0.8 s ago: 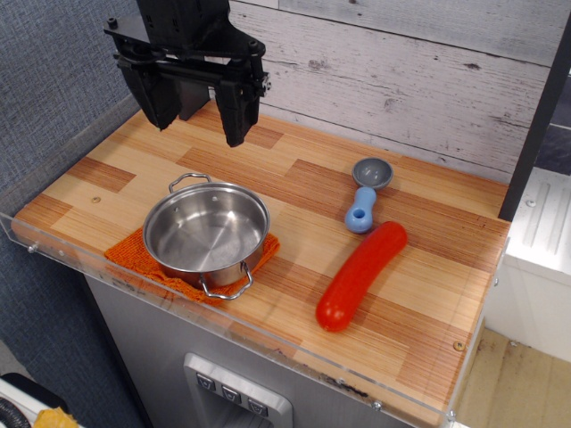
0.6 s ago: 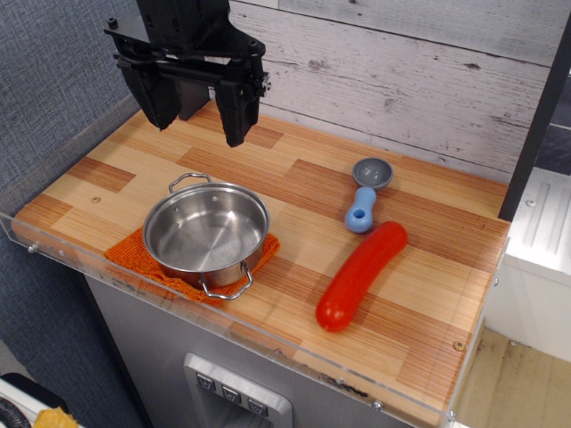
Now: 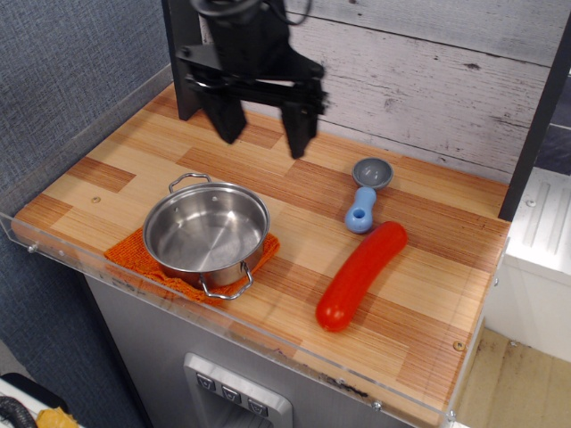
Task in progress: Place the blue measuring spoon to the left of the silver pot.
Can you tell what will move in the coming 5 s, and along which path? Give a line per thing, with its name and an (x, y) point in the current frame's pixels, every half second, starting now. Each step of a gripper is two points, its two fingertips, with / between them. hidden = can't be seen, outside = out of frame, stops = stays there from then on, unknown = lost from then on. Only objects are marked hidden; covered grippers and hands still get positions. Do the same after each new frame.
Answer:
blue measuring spoon with grey bowl: (368, 194) (368, 194) (368, 194) (368, 194) (363, 193) (302, 166) (204, 121) (111, 89) (35, 111) (46, 141) (112, 177)
black robot gripper: (229, 143)/(297, 158) (276, 169)/(340, 185) (300, 178)/(364, 191) (316, 195)/(380, 206) (321, 209)/(375, 219) (264, 185)/(306, 195) (167, 138)/(197, 147) (89, 100)/(111, 110) outside outside (84, 190)/(101, 201)

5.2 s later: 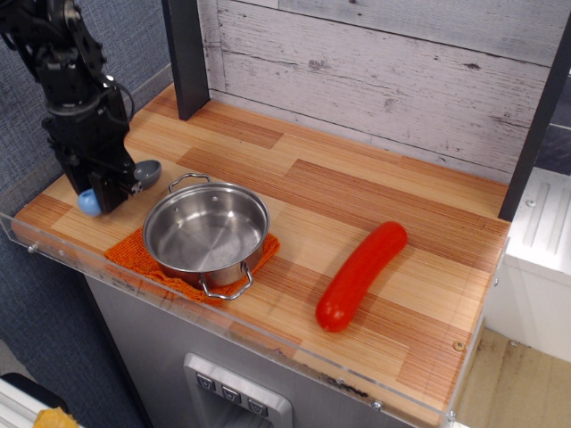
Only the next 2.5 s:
blue measuring spoon with grey bowl: (120, 187) (110, 192) (103, 197) stops
black robot gripper: (90, 203)/(107, 213) (72, 204)/(97, 216) (41, 158)/(96, 175) (60, 92)/(130, 109) (168, 123)/(227, 139) (151, 106)/(214, 128)

